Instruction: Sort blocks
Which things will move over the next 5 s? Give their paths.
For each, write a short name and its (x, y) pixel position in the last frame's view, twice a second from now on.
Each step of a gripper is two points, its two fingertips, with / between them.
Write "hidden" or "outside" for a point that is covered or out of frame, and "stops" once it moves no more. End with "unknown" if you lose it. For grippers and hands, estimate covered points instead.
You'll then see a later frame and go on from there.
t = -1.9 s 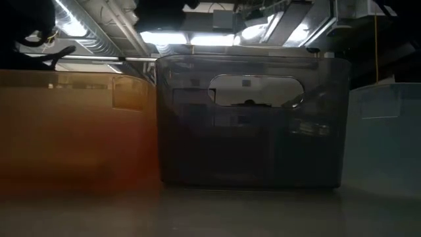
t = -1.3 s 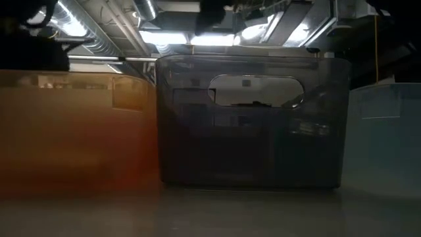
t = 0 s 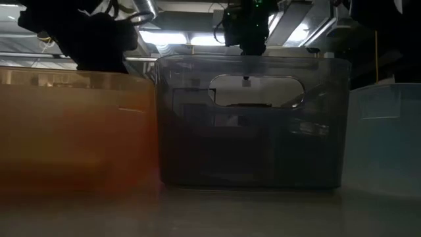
robot's left gripper: (138, 101)/(139, 95) (140, 102)/(141, 93) (138, 103)/(142, 93) (138, 103)/(143, 92) (138, 76)/(141, 61) (138, 73)/(141, 58) (138, 73)/(141, 58) (138, 73)/(141, 58) (138, 73)/(141, 58) (137, 62)/(140, 45) (115, 62)/(117, 46)
robot's right gripper: (246, 72)/(245, 77) (264, 107)/(264, 110) (240, 129)/(243, 129) (247, 147)/(249, 146) (247, 145)/(248, 145) (249, 146)/(249, 146) (249, 143)/(252, 143) (257, 143)/(262, 141) (257, 150)/(262, 148) (259, 149)/(261, 148) (252, 129)/(254, 131)

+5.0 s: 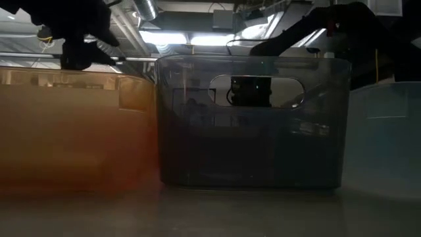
robot's left gripper: (115, 62)/(117, 46) (56, 67)/(52, 44) (21, 101)/(20, 87) (55, 114)/(42, 110) (43, 140)/(29, 142) (48, 144)/(34, 146) (59, 139)/(46, 140) (71, 138)/(58, 139) (62, 155)/(48, 159) (59, 151)/(52, 153) (61, 121)/(54, 120)
robot's right gripper: (252, 129)/(254, 131) (232, 95)/(233, 102) (229, 119)/(227, 121) (220, 116)/(215, 119) (220, 116)/(214, 119) (220, 116)/(214, 119) (220, 116)/(214, 119) (220, 116)/(214, 119) (220, 116)/(214, 119) (221, 110)/(216, 114) (218, 73)/(214, 76)

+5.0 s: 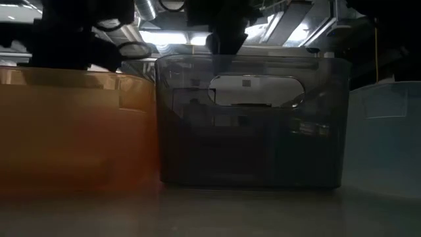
robot's left gripper: (61, 121)/(54, 120) (148, 76)/(145, 73) (218, 87)/(220, 85) (217, 100)/(224, 95) (192, 108)/(203, 103) (187, 130)/(199, 126) (190, 145)/(202, 141) (181, 154)/(190, 152) (194, 142)/(199, 140) (190, 90)/(194, 85) (148, 70)/(148, 62)
robot's right gripper: (218, 73)/(214, 76) (230, 75)/(228, 77) (232, 83)/(232, 85) (229, 91)/(230, 94) (243, 94)/(243, 95) (235, 93)/(236, 94) (230, 91)/(231, 93) (230, 91)/(231, 93) (229, 91)/(230, 93) (233, 90)/(234, 93) (242, 112)/(243, 115)

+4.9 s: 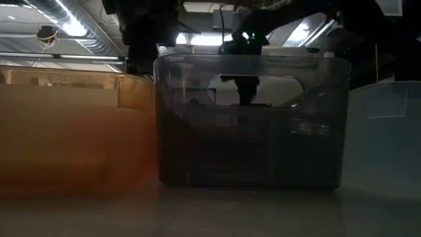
long orange block: hidden hidden hidden hidden hidden hidden (208, 94) (156, 49) (125, 22) hidden hidden
robot's left gripper: (154, 72)/(155, 64) (136, 69)/(135, 59) (132, 74)/(129, 65) (125, 87)/(123, 81) (124, 87)/(122, 82) (97, 66)/(98, 58) (59, 51)/(60, 44) (60, 49)/(59, 42) (61, 50)/(64, 43) (17, 53)/(27, 50) outside
robot's right gripper: (241, 106)/(242, 108) (251, 136)/(252, 136) (249, 139)/(251, 138) (253, 140)/(255, 139) (257, 152)/(260, 151) (249, 142)/(251, 141) (200, 89)/(202, 92) (136, 22)/(137, 32) outside/(76, 10) (53, 4)/(64, 32) (95, 34)/(102, 55)

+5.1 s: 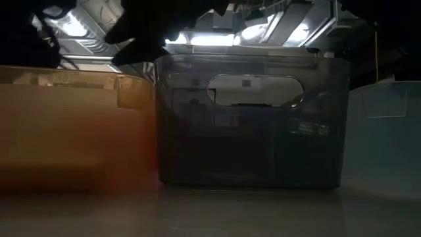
robot's left gripper: outside outside outside outside (48, 120)/(60, 114) (118, 75)/(125, 66) (149, 87)/(160, 67) (157, 91)/(167, 78) (156, 93)/(166, 80) stops
robot's right gripper: (102, 35)/(109, 55) (130, 7)/(133, 25) outside/(162, 3) (202, 24)/(201, 31) (236, 59)/(236, 62) (253, 82)/(254, 84) (260, 98)/(261, 100) (265, 114)/(262, 115) (277, 136)/(270, 137) (275, 143)/(266, 143) (268, 152)/(258, 150)

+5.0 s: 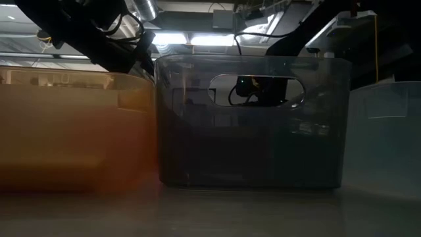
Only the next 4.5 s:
robot's left gripper: (155, 95)/(165, 83) (155, 95)/(166, 82) (155, 95)/(166, 83) (155, 95)/(165, 83) (155, 95)/(165, 84) (154, 98)/(164, 87) (155, 89)/(165, 80) (150, 94)/(158, 90) (143, 108)/(154, 103) (133, 117)/(147, 111)
robot's right gripper: (268, 152)/(258, 150) (265, 152)/(261, 151) (245, 122)/(241, 123) (237, 109)/(229, 110) (232, 109)/(223, 108) (225, 108)/(219, 108) (224, 108)/(219, 108) (220, 107)/(217, 107) stops

